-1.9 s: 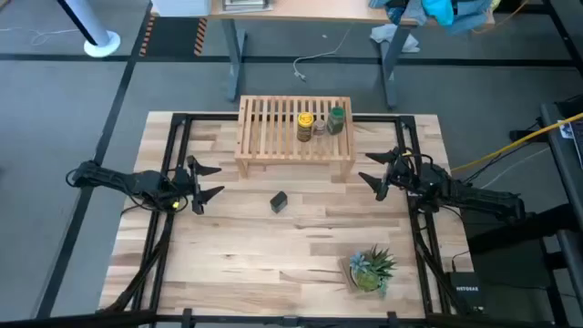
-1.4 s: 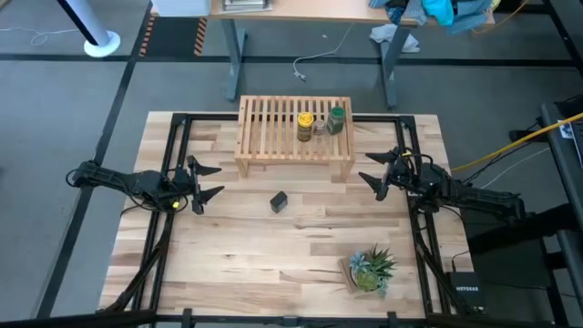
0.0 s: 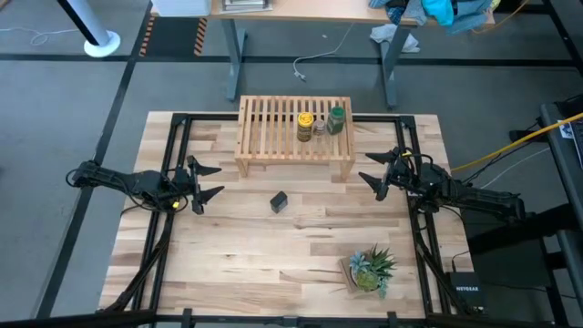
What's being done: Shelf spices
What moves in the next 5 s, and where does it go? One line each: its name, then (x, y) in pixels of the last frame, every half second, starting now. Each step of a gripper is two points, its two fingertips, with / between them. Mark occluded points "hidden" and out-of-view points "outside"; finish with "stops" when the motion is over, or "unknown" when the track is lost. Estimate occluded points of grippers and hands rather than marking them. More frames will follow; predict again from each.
robot's left gripper: (222, 170)/(225, 186) (222, 170)/(225, 186) (222, 170)/(225, 186) (222, 170)/(225, 186) (222, 170)/(225, 186) (220, 165)/(224, 181) (216, 156)/(222, 170) stops
robot's right gripper: (358, 172)/(365, 155) (358, 172)/(365, 155) (358, 172)/(365, 155) (358, 172)/(365, 155) (359, 172)/(366, 154) (364, 163)/(371, 146) (367, 154)/(376, 138) (349, 145)/(363, 126) (339, 131)/(354, 117) (331, 132)/(343, 119) (329, 129)/(343, 117)

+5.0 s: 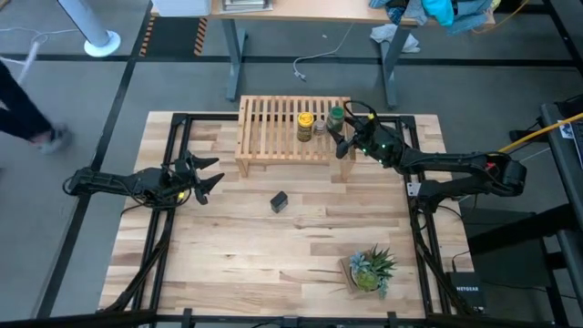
green-lidded spice bottle: (336, 120) (336, 119) (336, 119) (345, 121) (356, 130) (351, 156) (339, 181) (326, 193) (315, 198) (304, 203) (306, 205)
robot's left gripper: (219, 159)/(225, 173) (219, 160)/(225, 173) (219, 160)/(225, 173) (219, 160)/(225, 173) (219, 160)/(225, 173) (219, 160)/(225, 173) (219, 160)/(225, 173) (219, 160)/(225, 173) (221, 162)/(226, 175) (225, 167)/(230, 180) (228, 172)/(233, 184)
robot's right gripper: (329, 129)/(343, 117) (332, 127)/(340, 120) (332, 128)/(339, 121) (341, 129)/(349, 121) (354, 140)/(360, 132) (351, 165)/(354, 156) (342, 192)/(346, 180) (322, 207)/(326, 196) (312, 213)/(315, 203) (305, 212)/(309, 202) (305, 212)/(309, 201)

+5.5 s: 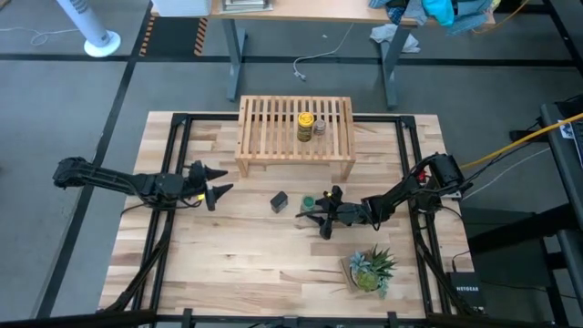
robot's left gripper: (228, 173)/(233, 184) (230, 180)/(235, 191) (238, 190)/(241, 202) (244, 185)/(247, 199) (245, 185)/(247, 199) (245, 184)/(247, 199) (245, 184)/(247, 199) (245, 184)/(247, 199) (245, 185)/(247, 199) (244, 185)/(247, 200) (241, 189)/(244, 204)
robot's right gripper: (307, 215)/(311, 202) (307, 213)/(312, 201) (307, 211)/(312, 198) (306, 211)/(310, 197) (317, 191)/(324, 177) (329, 158)/(339, 145) (331, 136)/(339, 124) (331, 133)/(337, 121) (327, 135)/(333, 122) stops

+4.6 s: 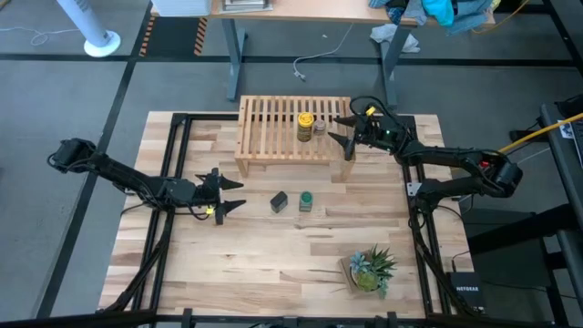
small clear spice jar: (319, 128) (319, 128) (319, 128) (319, 128) (320, 128) (326, 142) (332, 155) (339, 176) (344, 192) (346, 194) (338, 200)
robot's left gripper: (244, 186)/(247, 201) (239, 190)/(242, 204) (232, 191)/(235, 206) (231, 191)/(234, 206) (231, 191)/(235, 206) (232, 190)/(235, 205) (239, 172)/(244, 187) stops
robot's right gripper: (328, 133)/(333, 120) (327, 134)/(331, 121) (315, 134)/(317, 122) (313, 134)/(315, 124) (313, 134)/(315, 125) (319, 134)/(321, 124) (328, 152)/(329, 142) (335, 184)/(336, 174) (338, 197)/(340, 188) (339, 199)/(341, 191) (334, 205)/(336, 196)

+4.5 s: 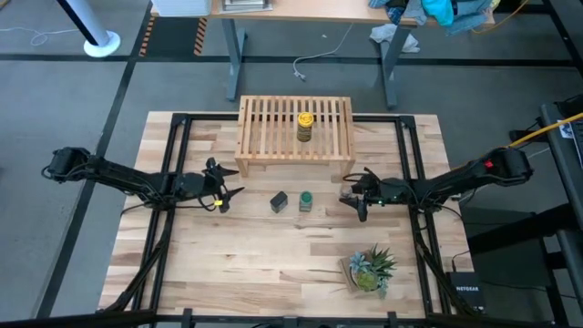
small clear spice jar: (346, 194) (338, 200) (331, 206) stops
robot's left gripper: (239, 172)/(245, 187) (239, 172)/(245, 187) (239, 172)/(245, 187) (239, 172)/(245, 187) (241, 175)/(245, 189) (242, 176)/(246, 191) (245, 175)/(248, 190) (248, 171)/(248, 190) (251, 146)/(255, 164) (257, 136)/(263, 151) (260, 142)/(264, 155)
robot's right gripper: (339, 199)/(341, 190) (334, 204)/(337, 195) (323, 210)/(327, 199) (321, 208)/(325, 196) (319, 207)/(322, 195) (319, 203)/(322, 190) (320, 189)/(324, 175) (310, 165)/(317, 151) (307, 149)/(315, 137) (315, 136)/(323, 124) (317, 136)/(324, 124)

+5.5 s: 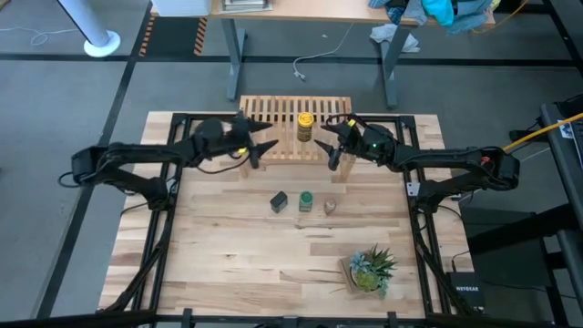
yellow-lidded spice jar: (305, 127) (305, 127) (305, 127) (305, 127) (305, 127) (306, 128) (306, 128) (289, 123) (273, 148) (257, 172) (240, 197)
robot's left gripper: (274, 125)/(279, 140) (288, 119)/(292, 134) (297, 121)/(299, 136) (303, 119)/(306, 133) (306, 121)/(308, 136) (307, 125)/(308, 137) (306, 123)/(308, 132) (288, 120)/(290, 130) (252, 149)/(255, 160) (238, 183)/(242, 192) (241, 192)/(245, 200)

